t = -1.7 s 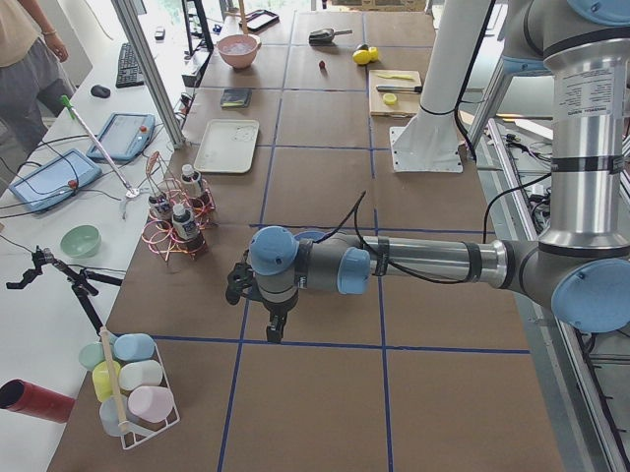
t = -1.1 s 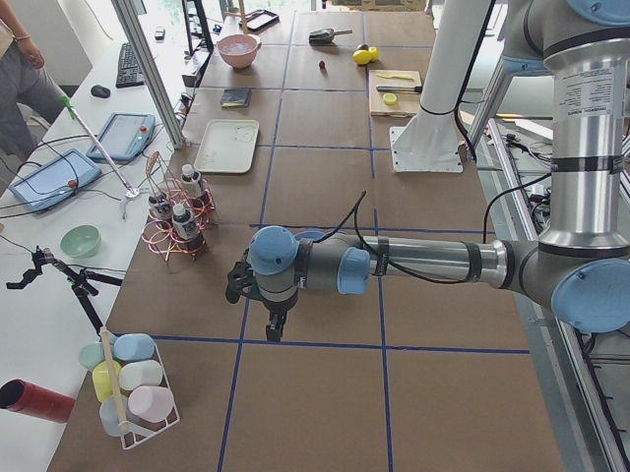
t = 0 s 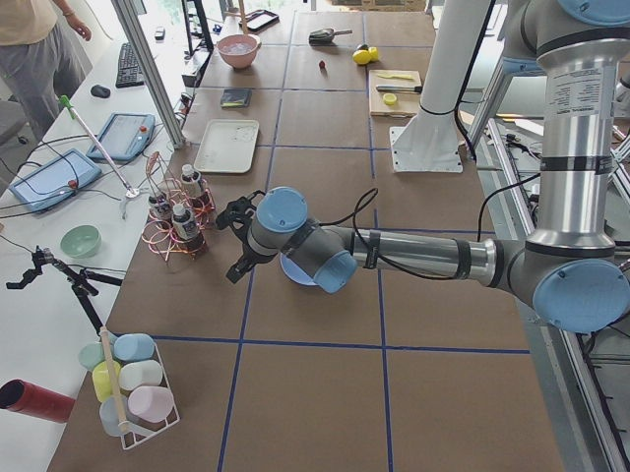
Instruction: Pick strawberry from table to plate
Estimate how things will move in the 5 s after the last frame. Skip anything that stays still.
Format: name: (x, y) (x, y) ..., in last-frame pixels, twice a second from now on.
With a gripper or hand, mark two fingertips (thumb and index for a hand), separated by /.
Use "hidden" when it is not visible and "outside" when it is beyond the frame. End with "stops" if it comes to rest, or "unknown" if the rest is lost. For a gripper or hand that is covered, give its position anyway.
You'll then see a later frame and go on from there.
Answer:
blue plate: (311, 258) (311, 258) (311, 257) (311, 246) (312, 235) (309, 216) (293, 166) (302, 157) (311, 148) (316, 144) (316, 144)
human hand on the right: (82, 35)/(87, 40) (79, 37)/(83, 42) (76, 39)/(80, 44) (75, 42)/(79, 47) (75, 45)/(79, 51) (74, 48)/(78, 54) (72, 50)/(76, 56) (67, 52)/(71, 57) (62, 53)/(66, 58) stops
robot's left gripper: (237, 276)/(263, 252) (260, 278)/(278, 254) (292, 285)/(298, 268) (304, 290)/(309, 274) (307, 281)/(307, 280) (301, 239)/(301, 238) (289, 183)/(289, 182) (307, 159)/(307, 159) (313, 160)/(313, 159) (313, 162)/(314, 153) (293, 167)/(301, 149)

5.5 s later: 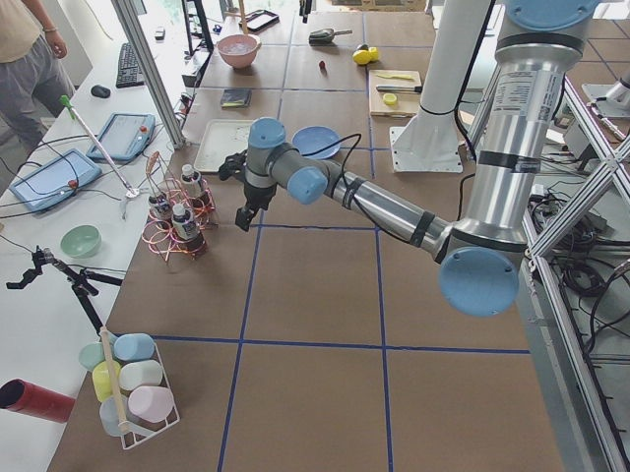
red strawberry: (322, 65) (322, 65) (322, 65) (322, 65) (322, 65) (322, 65) (321, 64) (321, 64) (318, 86) (315, 110) (317, 134)
human hand on the right: (56, 54)/(61, 58) (56, 56)/(61, 61) (57, 56)/(62, 61) (57, 56)/(62, 61) (56, 56)/(61, 61) (56, 56)/(61, 61) (56, 56)/(61, 61) (55, 56)/(60, 61) (50, 58)/(55, 63) (44, 61)/(49, 66) (38, 63)/(43, 68)
robot's left gripper: (247, 229)/(264, 210) (249, 316)/(265, 286) (278, 355)/(288, 318) (280, 356)/(289, 319) (280, 355)/(289, 319) (280, 355)/(290, 318) (281, 355)/(291, 319) (281, 355)/(290, 318) (281, 354)/(290, 317) (279, 352)/(289, 315) (277, 347)/(287, 311)
robot's right gripper: (303, 23)/(299, 17) (305, 40)/(302, 32) (316, 44)/(313, 36) (321, 58)/(317, 49) (323, 65)/(319, 56) (322, 67)/(319, 59) (321, 68)/(318, 62) (319, 67)/(318, 63) (309, 78)/(309, 75) (310, 107)/(310, 103) (315, 137)/(315, 132)

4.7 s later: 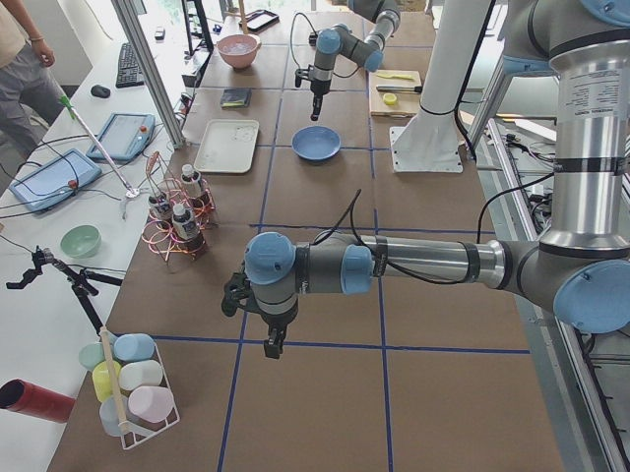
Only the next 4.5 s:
red strawberry: (314, 118) (318, 139) stops
human hand on the left: outside outside outside outside outside outside (14, 84)/(21, 93) (22, 86)/(27, 96) (29, 87)/(33, 98) (26, 100)/(30, 110)
human hand on the right: (42, 62)/(47, 67) (38, 61)/(43, 66) (51, 52)/(56, 56) outside outside outside (76, 46)/(83, 52) (73, 51)/(79, 57) (70, 56)/(75, 62) (55, 63)/(59, 68)
robot's right gripper: (312, 118)/(312, 114) (316, 141)/(317, 136) (315, 143)/(316, 138) (314, 146)/(314, 140) (305, 135)/(306, 122) (273, 80)/(272, 69) (270, 29)/(266, 18) (293, 13)/(292, 3) (304, 11)/(304, 3) (304, 10)/(304, 2)

